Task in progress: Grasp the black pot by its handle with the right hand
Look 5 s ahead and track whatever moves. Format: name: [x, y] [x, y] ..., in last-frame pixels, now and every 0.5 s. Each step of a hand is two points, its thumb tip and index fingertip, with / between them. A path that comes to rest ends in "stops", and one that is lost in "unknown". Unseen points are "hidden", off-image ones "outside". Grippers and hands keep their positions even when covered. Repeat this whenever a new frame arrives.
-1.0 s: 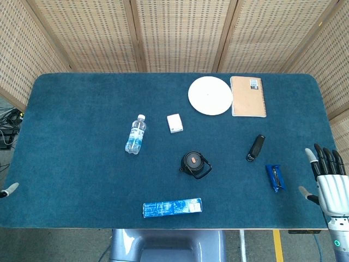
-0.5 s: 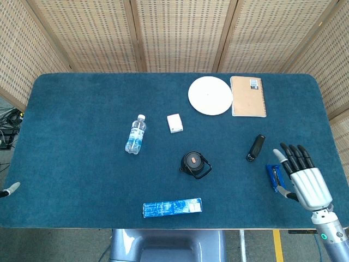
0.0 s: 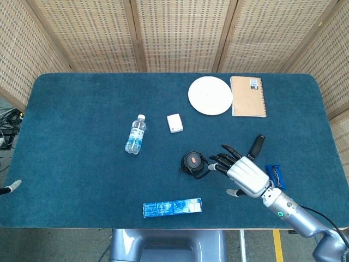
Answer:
black pot with handle: [195, 164] [195, 164] [195, 164] [195, 164] [195, 164] [195, 165] [194, 165] [194, 165] [194, 167] [194, 173] [192, 177]
right robot hand: [228, 192]/[209, 167] [214, 188]/[197, 166] [210, 186]/[197, 170] [208, 185]/[196, 170] [207, 186]/[197, 173] [208, 187]/[198, 174] [208, 188]/[198, 175] [208, 189]/[198, 175] [203, 189]/[197, 175] [196, 188]/[195, 173] [190, 187]/[193, 173]

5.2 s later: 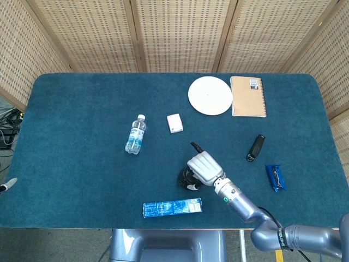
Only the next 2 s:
black pot with handle: [191, 177] [199, 173] [203, 171] [203, 170] [207, 171]
right robot hand: [188, 187]/[193, 174] [186, 183]/[195, 171] [187, 181]/[197, 169] [192, 162]/[197, 168] [192, 162]/[198, 168]

